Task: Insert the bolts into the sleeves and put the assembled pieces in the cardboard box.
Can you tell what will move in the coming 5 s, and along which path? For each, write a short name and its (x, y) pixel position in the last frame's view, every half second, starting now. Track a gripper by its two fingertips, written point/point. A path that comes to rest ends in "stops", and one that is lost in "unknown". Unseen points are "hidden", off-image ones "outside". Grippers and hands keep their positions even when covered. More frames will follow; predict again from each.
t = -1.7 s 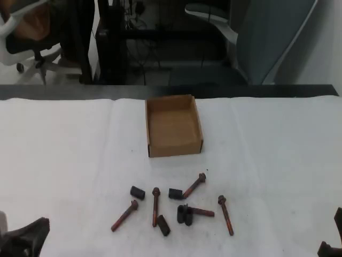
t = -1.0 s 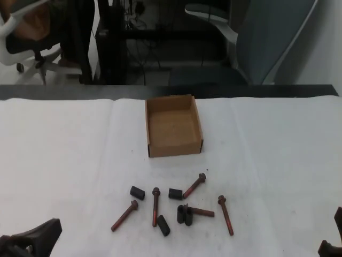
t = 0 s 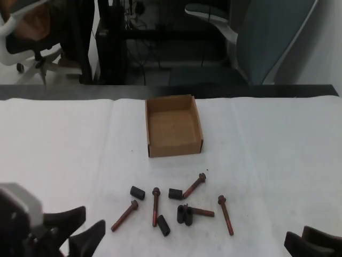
rusty bolt: (226, 215) (226, 215) (226, 215) (226, 215) (226, 215) (227, 193) (220, 105) (205, 126) (183, 152) (182, 154) (175, 164)
black sleeve: (137, 193) (137, 193) (137, 193) (137, 193) (137, 193) (143, 178) (162, 143) (168, 194) (182, 202) (181, 193) (175, 183)
left gripper: (84, 211)/(104, 224) (97, 207)/(118, 213) (111, 204)/(132, 202) (119, 201)/(141, 194) (123, 197)/(142, 192) (139, 177)/(148, 177) (158, 137)/(166, 146) (162, 187)/(175, 195) (175, 195)/(189, 204) (175, 184)/(188, 194) (168, 172)/(182, 181)
right gripper: (287, 236)/(305, 229) (265, 221)/(283, 219) (244, 207)/(261, 208) (226, 196)/(243, 200) (218, 196)/(232, 198) (221, 188)/(229, 186) (215, 97)/(225, 89) (199, 113)/(211, 101) (176, 140)/(188, 125) (174, 145)/(186, 128) (168, 158)/(182, 138)

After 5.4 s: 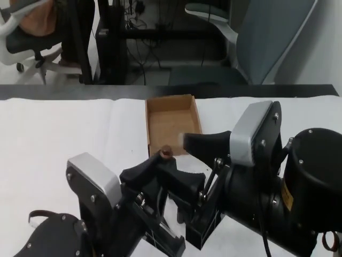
rusty bolt: (166, 173) (169, 147) (170, 118) (177, 105) hidden hidden (184, 115) stops
rusty bolt: hidden hidden (123, 217) (123, 217) (123, 217) (124, 217) (127, 218) (140, 196) (166, 118) (204, 138) (213, 138)
black sleeve: (166, 163) (168, 138) (170, 111) (175, 103) hidden hidden (177, 123) stops
black sleeve: hidden hidden (164, 225) hidden hidden hidden (208, 136) (213, 158) (221, 183) (218, 196) (216, 186)
left gripper: (159, 154)/(173, 163) (163, 130)/(174, 138) (167, 105)/(175, 111) (167, 84)/(180, 95) (137, 109)/(157, 120) (121, 158)/(138, 166) (123, 208)/(134, 213) (140, 189)/(147, 194) (164, 102)/(172, 110) (199, 117)/(212, 126) (206, 116)/(222, 125)
right gripper: (158, 170)/(183, 140) (159, 196)/(178, 172) (160, 224)/(172, 205) (157, 227)/(166, 214) (165, 198)/(173, 190) (179, 165)/(187, 156) (198, 142)/(207, 134) (206, 160)/(216, 150) (215, 185)/(225, 172) (210, 200)/(221, 187) (208, 190)/(220, 177)

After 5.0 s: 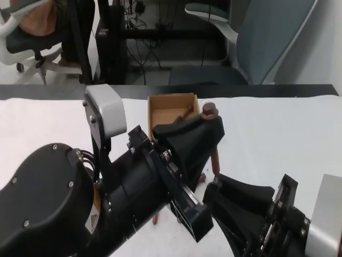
rusty bolt: (213, 138) (218, 146) (216, 144) (215, 141) (214, 139) (214, 138) (215, 137) (215, 135) (210, 124) (206, 113) (193, 136)
black sleeve: (216, 186) (220, 180) (221, 179) (221, 176) (220, 176) (219, 179) (218, 181) (219, 178) (222, 169) (225, 159) hidden
left gripper: (206, 116)/(222, 125) (211, 122)/(228, 132) (210, 121)/(226, 131) (208, 118)/(224, 128) (206, 116)/(222, 125) (206, 114)/(223, 124) (207, 113)/(224, 122) (207, 110)/(224, 119) (205, 100)/(222, 111) (203, 91)/(221, 102) (190, 115)/(205, 125)
right gripper: (208, 190)/(220, 177) (211, 186)/(222, 166) (212, 184)/(226, 164) (212, 181)/(226, 160) (211, 182)/(226, 160) (209, 185)/(224, 165) (208, 186)/(223, 167) (209, 184)/(224, 163) (213, 176)/(228, 153) (216, 168)/(233, 143) (222, 179)/(237, 158)

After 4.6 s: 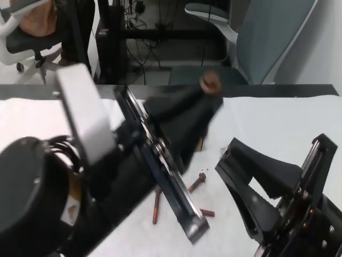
rusty bolt: (205, 111) (189, 142) (173, 173) (158, 203) (143, 221) (142, 229) (152, 209) (169, 139) (176, 134) (173, 145) (175, 154)
black sleeve: (226, 157) hidden hidden hidden hidden hidden hidden (204, 211) (187, 186) (178, 183) (176, 175)
left gripper: (203, 89)/(220, 100) (187, 121)/(201, 132) (171, 154)/(182, 163) (156, 186)/(164, 194) (141, 206)/(150, 214) (140, 216)/(149, 224) (150, 194)/(160, 202) (166, 119)/(178, 127) (170, 111)/(185, 120) (167, 124)/(182, 132) (167, 133)/(183, 142)
right gripper: (217, 166)/(234, 141) (223, 182)/(238, 163) (229, 199)/(242, 184) (235, 215)/(246, 206) (232, 225)/(246, 215) (232, 243)/(248, 235) (234, 252)/(246, 247) (199, 227)/(209, 214) (183, 202)/(194, 188) (173, 197)/(183, 183) (170, 189)/(181, 175)

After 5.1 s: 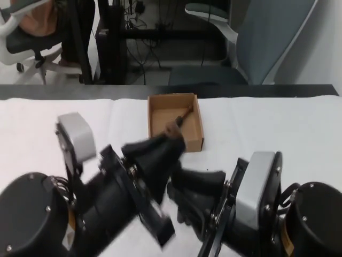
rusty bolt: (175, 155) (208, 125) (227, 69) (233, 36) (235, 34) (193, 75) (186, 111) (177, 136) stops
black sleeve: (176, 172) (208, 122) (227, 60) (232, 26) (234, 24) (192, 67) hidden (179, 138) stops
black sleeve: (181, 214) hidden (181, 214) hidden (182, 213) hidden (155, 246) hidden hidden hidden hidden
black sleeve: (189, 216) (189, 216) (189, 216) (189, 216) (200, 222) stops
left gripper: (168, 134)/(183, 143) (170, 153)/(195, 172) (165, 185)/(188, 207) (168, 197)/(183, 215) (171, 202)/(183, 214) (172, 193)/(181, 208) (152, 228)/(166, 238) (136, 252)/(151, 256) (136, 249)/(153, 252) (140, 251)/(157, 255) (133, 254)/(147, 256)
right gripper: (169, 187)/(181, 172) (199, 135)/(212, 124) (219, 74)/(231, 64) (225, 41)/(237, 32) (226, 39)/(239, 29) (192, 75)/(199, 67) (178, 112)/(187, 107) (174, 130)/(185, 126) (192, 47)/(208, 41) (186, 32)/(202, 29) (183, 29)/(201, 27)

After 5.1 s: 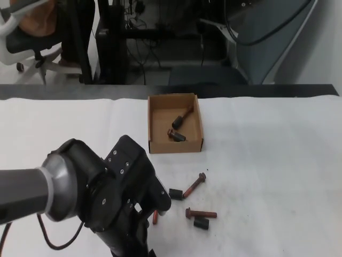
rusty bolt: (194, 185) (194, 185) (194, 185) (194, 185) (194, 185) (193, 186) (189, 185) (185, 185) (186, 184) (191, 183) (180, 140)
left gripper: (131, 254)/(144, 256) (129, 256)/(145, 256) (126, 256)/(145, 256) (120, 243)/(148, 246) (118, 252)/(143, 253) (131, 256)/(142, 256) (122, 256)/(133, 256) (114, 256)/(125, 256) (111, 256)/(122, 256) (129, 237)/(139, 242) (137, 189)/(149, 198)
right gripper: (183, 29)/(201, 27) (181, 30)/(201, 29) (179, 30)/(201, 31) (179, 32)/(202, 33) (213, 98)/(235, 92) (204, 171)/(226, 175) (193, 173)/(212, 177) (183, 174)/(198, 179) (184, 176)/(195, 179) (186, 173)/(197, 173) (177, 132)/(189, 125)

